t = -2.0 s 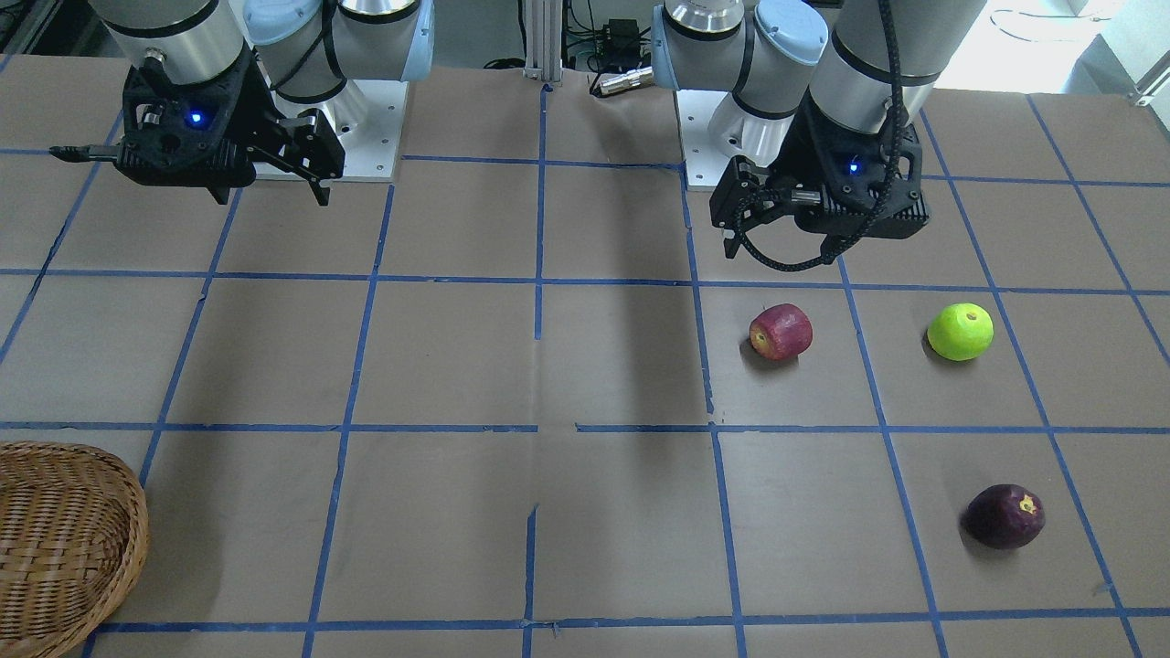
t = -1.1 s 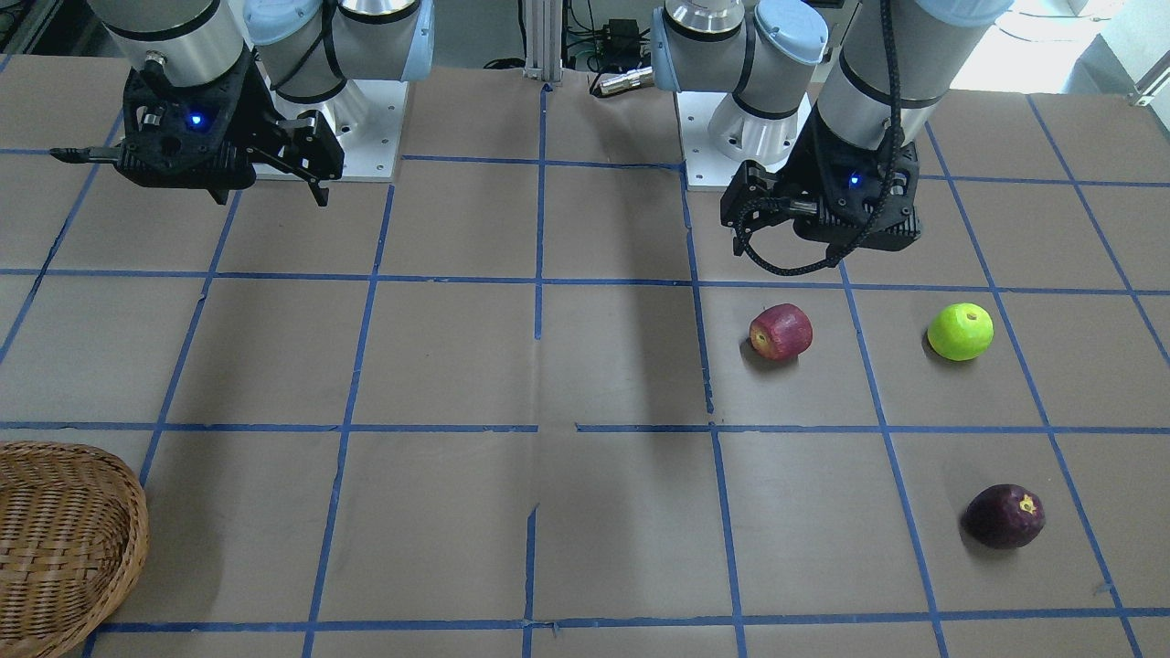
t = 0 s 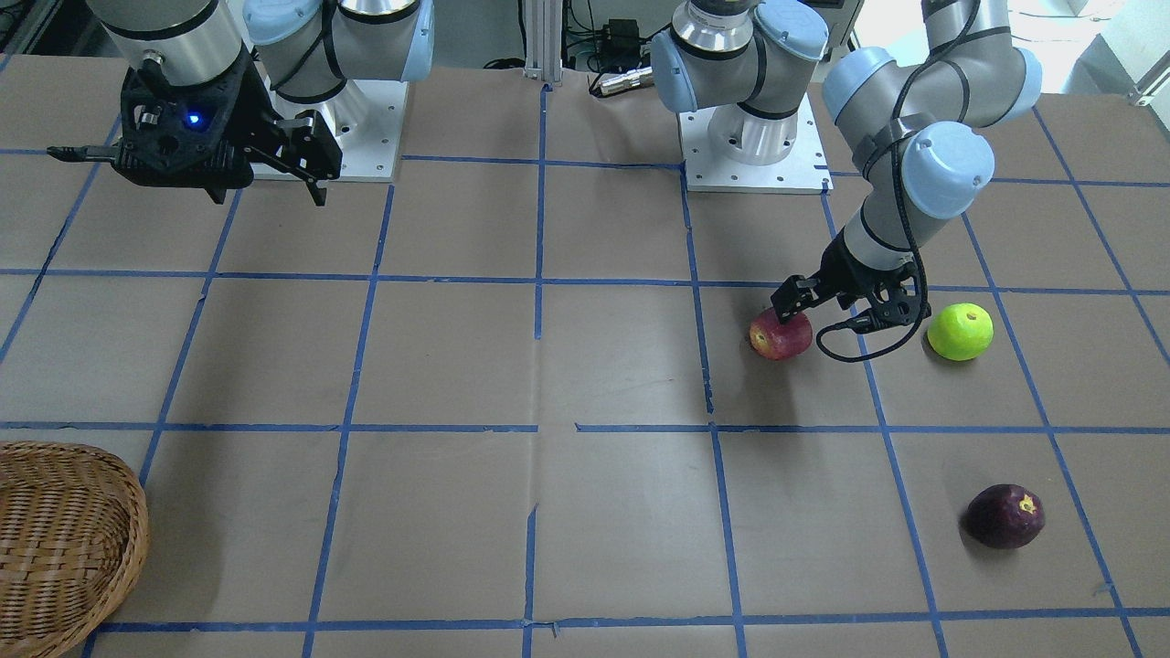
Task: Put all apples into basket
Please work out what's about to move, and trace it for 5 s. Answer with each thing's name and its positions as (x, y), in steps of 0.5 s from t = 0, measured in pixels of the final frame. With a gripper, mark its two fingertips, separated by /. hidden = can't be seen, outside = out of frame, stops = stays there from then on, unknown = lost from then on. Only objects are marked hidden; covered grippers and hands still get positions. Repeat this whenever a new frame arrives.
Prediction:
red apple: (781, 331) (778, 337) (775, 343) (770, 340) (764, 332) (753, 342) (600, 365) (538, 383) stops
robot's left gripper: (831, 311)/(779, 328) (809, 326)/(761, 343) (794, 333)/(745, 348) (787, 336)/(738, 350) (787, 342)/(751, 352) (742, 357)/(703, 369) (609, 372)/(568, 385) (558, 395)/(516, 408) (613, 385)/(550, 402) (765, 356)/(698, 365) (947, 303)/(878, 309)
robot's right gripper: (317, 201)/(225, 199) (318, 202)/(226, 200) (318, 202)/(226, 200) (318, 202)/(226, 200) (319, 203)/(227, 201) (321, 204)/(229, 203) (314, 213)/(222, 211) (295, 257)/(203, 253) (311, 290)/(224, 287) (401, 331)/(323, 326) (528, 382)/(457, 374)

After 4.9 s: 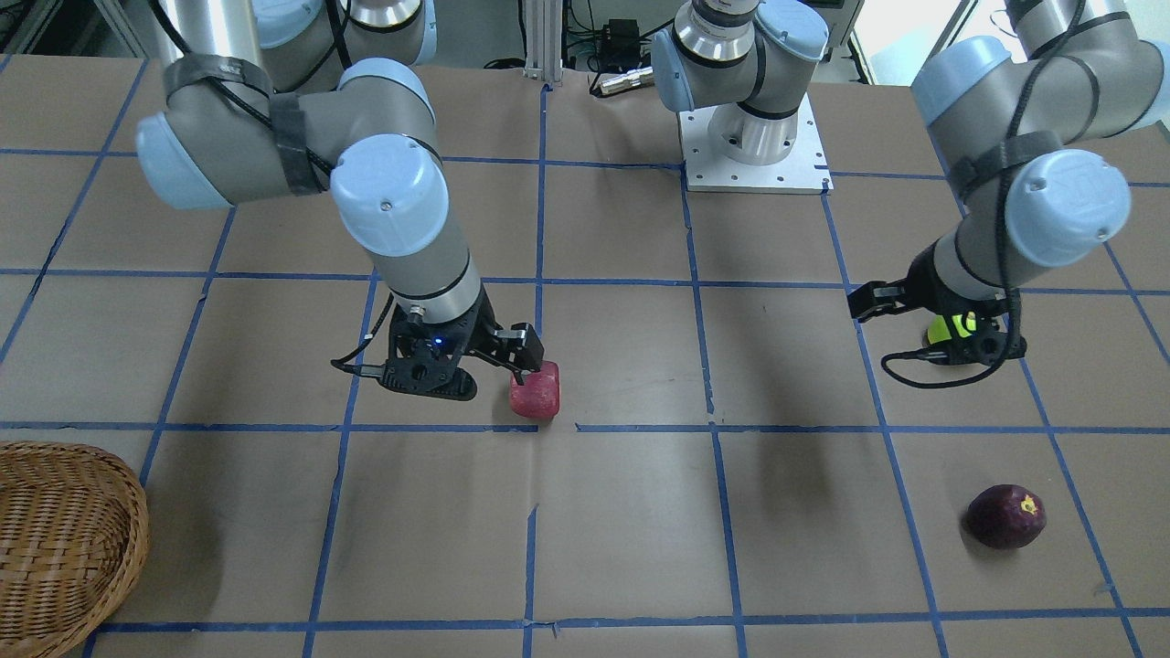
red apple: (534, 389) (534, 391) (534, 393) (531, 390) (529, 388) (289, 389) hidden hidden hidden hidden hidden
green apple: (960, 331) (960, 331) (959, 331) (953, 336) (948, 341) (810, 352) (625, 372) (557, 391) (538, 408) stops
robot's left gripper: (924, 310)/(854, 318) (1014, 308)/(950, 303) (999, 319)/(939, 312) (985, 329)/(930, 322) (973, 337)/(921, 331) (846, 340)/(792, 343) (648, 353)/(592, 362) (564, 382)/(506, 388) (607, 381)/(541, 388) (807, 369)/(734, 371) (1015, 422)/(939, 421)
robot's right gripper: (513, 377)/(441, 369) (547, 392)/(481, 384) (568, 394)/(504, 388) (570, 394)/(510, 389) (554, 391)/(505, 386) (352, 393)/(295, 378) (48, 420)/outside outside outside outside (132, 433)/(49, 439)

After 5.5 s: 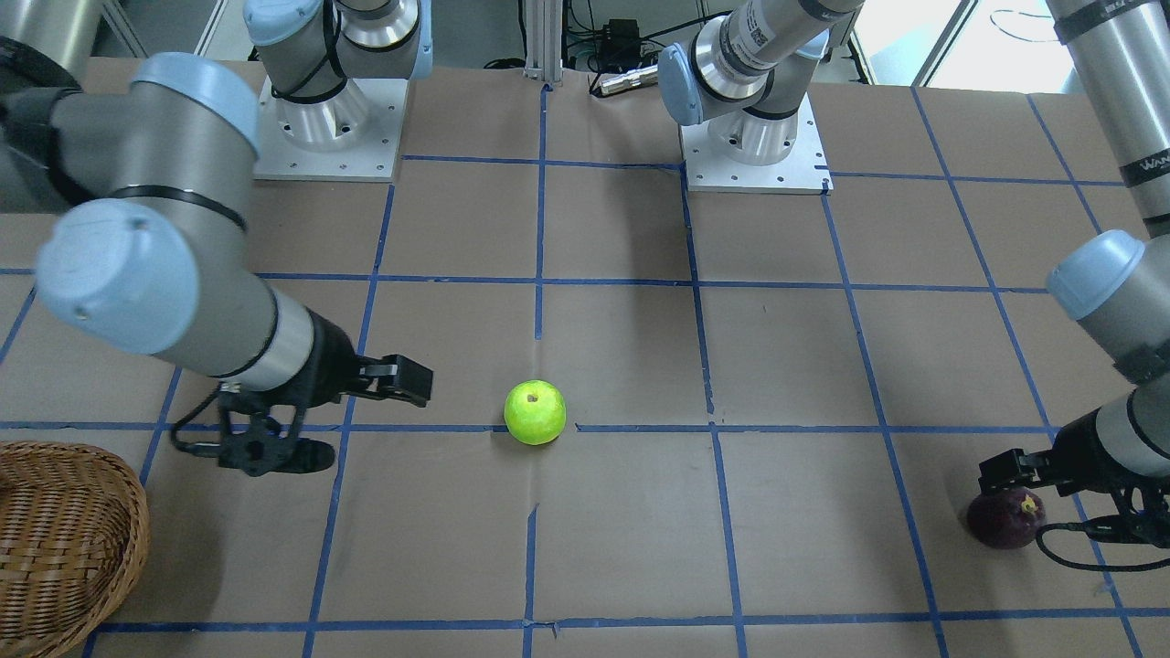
green apple: (534, 411) (534, 412) (533, 414) (529, 424) (441, 442) (251, 469) (61, 497) (8, 516) (8, 531) (9, 546) (19, 542)
dark purple apple: (1004, 515) (1004, 515) (995, 511) (901, 457) (798, 422) (684, 409) (571, 397) (539, 392) stops
robot's left gripper: (1057, 486)/(986, 485) (1046, 518)/(978, 515) (1027, 517)/(973, 513) (966, 473)/(913, 468) (800, 408)/(751, 410) (614, 391)/(563, 392) (568, 385)/(511, 386) (580, 354)/(510, 350) (680, 280)/(605, 272) (779, 247)/(698, 243) (801, 226)/(719, 225)
robot's right gripper: (411, 399)/(334, 396) (529, 406)/(461, 391) (557, 402)/(494, 389) (567, 413)/(507, 401) (543, 432)/(486, 421) (351, 459)/(287, 440) (70, 484)/outside (9, 503)/outside (31, 525)/outside (32, 539)/outside (32, 527)/outside

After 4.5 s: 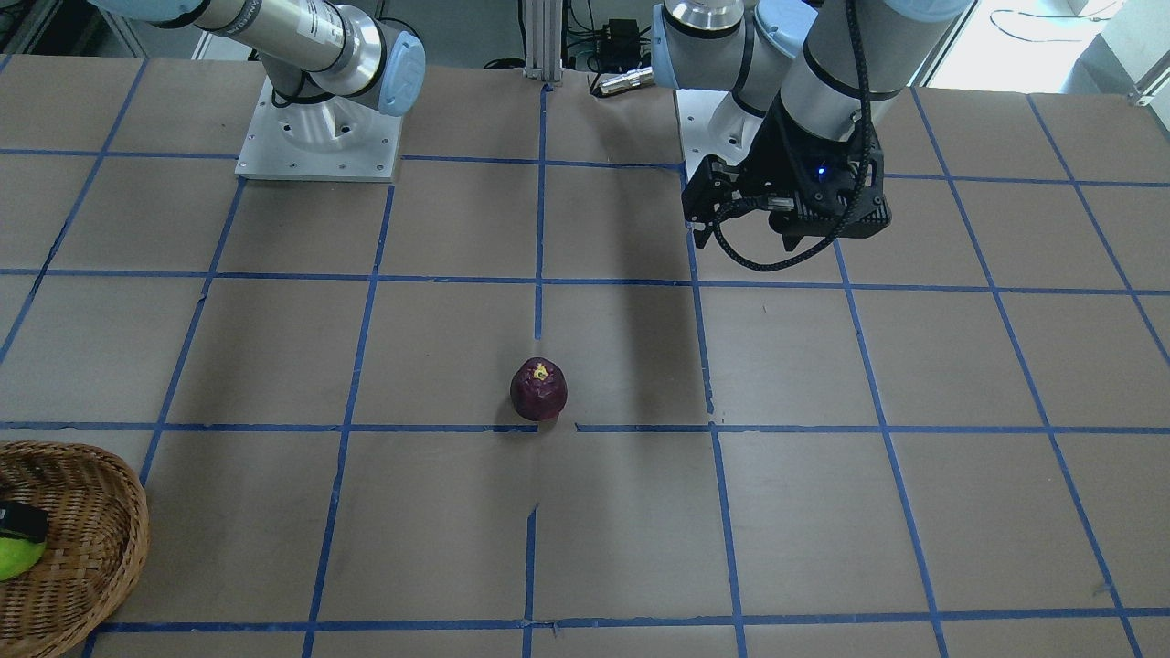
dark purple apple: (537, 389) (537, 389) (537, 389) (537, 389) (537, 389) (537, 389) (537, 389) (528, 399) (514, 412) (317, 436) (74, 463)
robot's left gripper: (780, 246)/(699, 243) (801, 225)/(719, 225) (799, 224)/(717, 221) (799, 226)/(717, 222) stops
robot's right gripper: (32, 538)/outside (32, 526)/outside (86, 470)/outside (373, 429)/(290, 430) (515, 385)/(445, 378) (559, 377)/(493, 372) (568, 385)/(505, 381) (568, 411)/(516, 407) (535, 427)/(479, 420) (257, 460)/(190, 444) (73, 495)/outside

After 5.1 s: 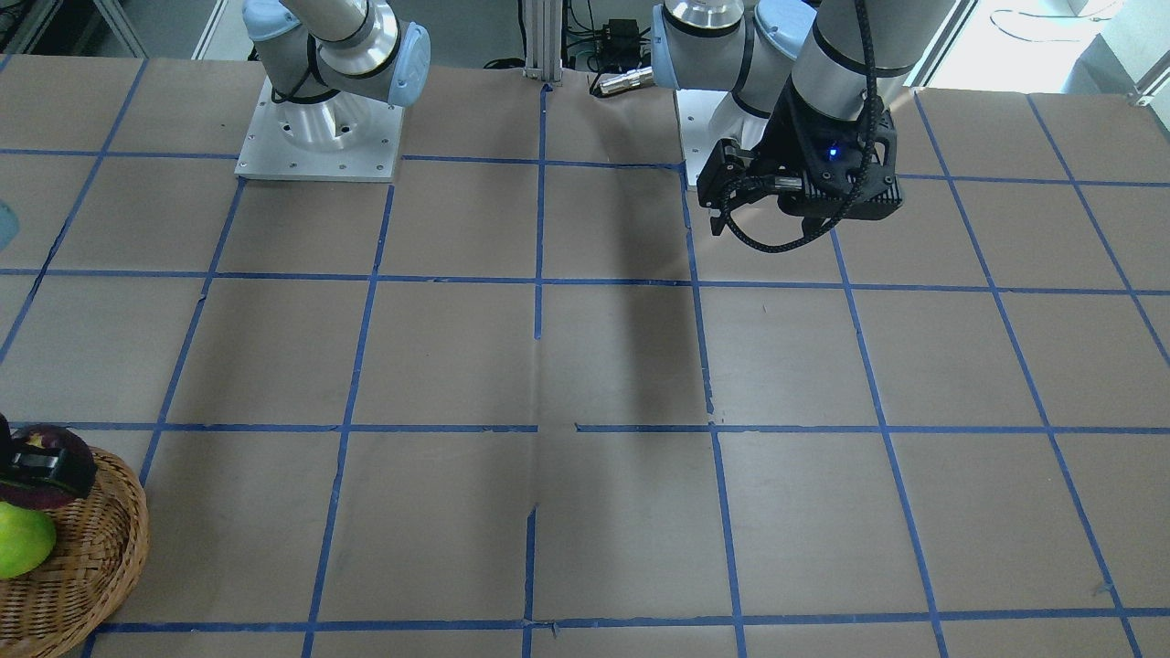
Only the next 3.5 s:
dark purple apple: (48, 466) (62, 491) (75, 514) (81, 518) stops
robot's right gripper: (71, 498)/outside (85, 529)/(16, 523) (102, 534)/(35, 529) (95, 508)/(11, 503) (190, 373)/(95, 371) (313, 269)/(216, 272) (326, 239)/(233, 242) (330, 209)/(238, 212)

